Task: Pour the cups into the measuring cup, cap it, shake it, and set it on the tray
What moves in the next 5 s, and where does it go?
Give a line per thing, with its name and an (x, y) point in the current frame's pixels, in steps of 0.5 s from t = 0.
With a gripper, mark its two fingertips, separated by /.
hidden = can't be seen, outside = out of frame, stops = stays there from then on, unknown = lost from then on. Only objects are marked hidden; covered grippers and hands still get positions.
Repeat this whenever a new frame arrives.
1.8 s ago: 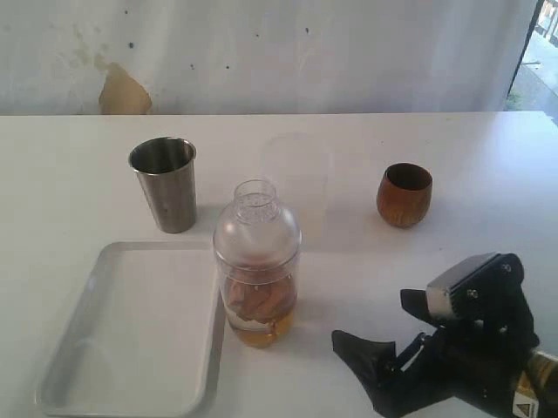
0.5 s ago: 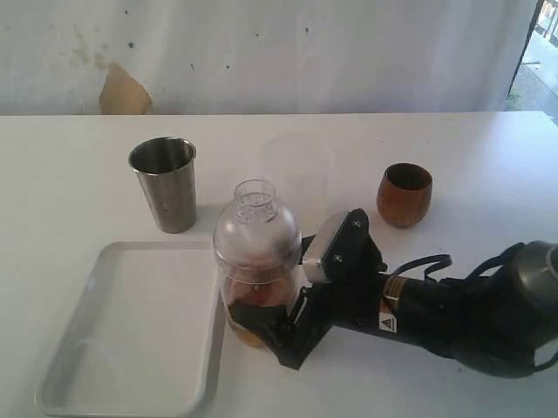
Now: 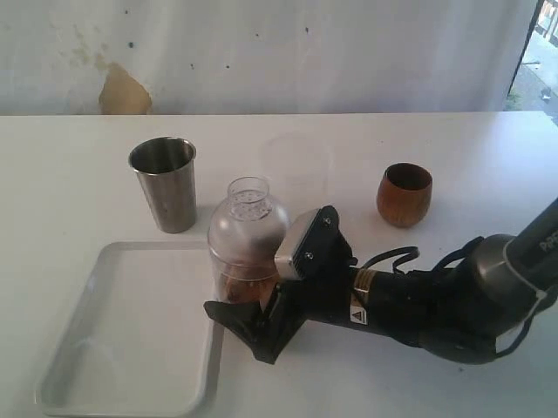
clear plastic shaker with lid: (250, 263) (248, 263) (245, 264) (243, 239) (257, 186) (263, 149) (283, 144) (305, 120) (343, 106) (385, 96) (428, 85)
robot's right gripper: (208, 306)/(249, 247) (203, 301)/(244, 242) (202, 300)/(238, 243) (201, 282)/(240, 231) (216, 185)/(273, 147) (202, 174)/(267, 136) (216, 179)/(282, 143) (236, 136)/(306, 111) (251, 134)/(321, 109) (354, 75)/(428, 55) (390, 106)/(448, 65)

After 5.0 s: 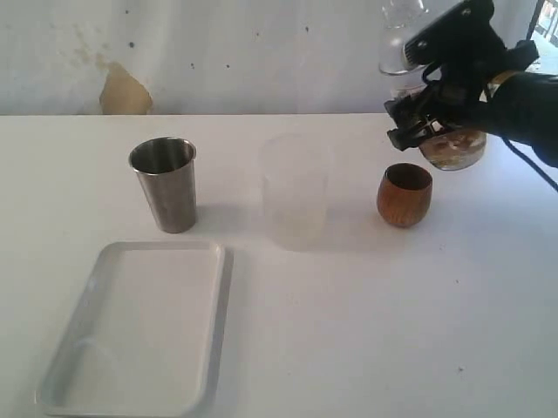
clear plastic shaker with lid: (428, 85) (410, 91) (391, 97) (380, 102) (380, 101) (380, 93) (386, 82) (394, 70) (399, 61) (401, 57) (401, 57)
robot's right gripper: (390, 106)/(448, 65) (381, 115)/(427, 60) (368, 125)/(389, 61) (369, 134)/(378, 70) (372, 130)/(370, 67) (374, 119)/(365, 57) (380, 105)/(367, 45) (386, 92)/(374, 31) (397, 81)/(384, 21) (399, 78)/(383, 20) (400, 77)/(383, 18)

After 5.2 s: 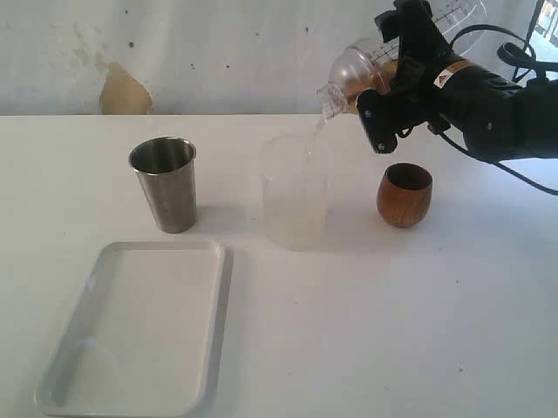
clear plastic shaker with lid: (401, 57) (402, 56) (402, 54) (401, 50) (401, 50) (400, 50) (392, 44) (385, 50) (378, 57) (375, 62) (371, 66)
robot's right gripper: (400, 77)/(383, 18) (400, 76)/(383, 17) (401, 73)/(383, 15) (398, 71)/(373, 17) (397, 71)/(372, 17) (397, 71)/(372, 17) (391, 56)/(363, 5) (384, 59)/(352, 12) (379, 63)/(345, 19) (379, 86)/(348, 41) (370, 77)/(337, 36)

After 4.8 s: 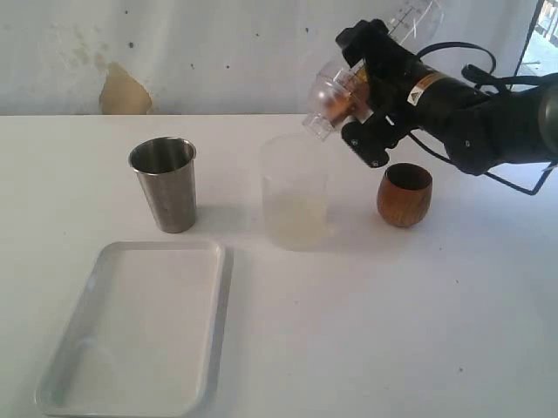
clear plastic shaker with lid: (373, 65) (368, 68) (365, 67) (363, 64) (361, 61) (361, 60) (369, 55) (402, 32) (369, 44) (279, 77) (104, 150)
robot's right gripper: (375, 79)/(344, 36) (367, 78)/(334, 37) (370, 80)/(337, 38) (370, 78)/(337, 36) (362, 66)/(328, 26) (362, 66)/(328, 27) (362, 66)/(328, 27) (377, 11)/(435, 27) (358, 7)/(419, 20) (233, 96)/(300, 78) (26, 189)/(104, 128)

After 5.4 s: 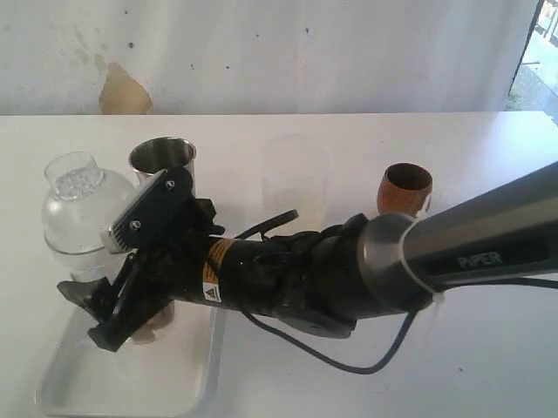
clear plastic shaker with lid: (103, 246) (103, 223) (106, 236) (109, 251) (109, 257) (113, 259) stops
robot's right gripper: (64, 286)/(122, 224) (49, 257)/(112, 203) (65, 273)/(125, 220) (63, 277)/(124, 221) (63, 276)/(124, 220) (54, 269)/(129, 210) (44, 252)/(122, 190) (20, 164)/(115, 100) (127, 32)/(127, 32) outside outside

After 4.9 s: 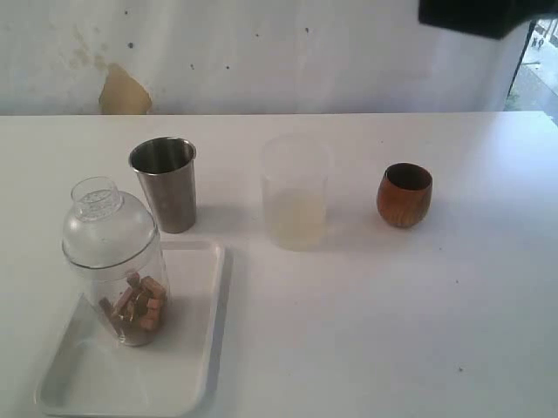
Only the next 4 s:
robot's right gripper: outside outside (514, 56)/(514, 56) outside outside outside outside stops

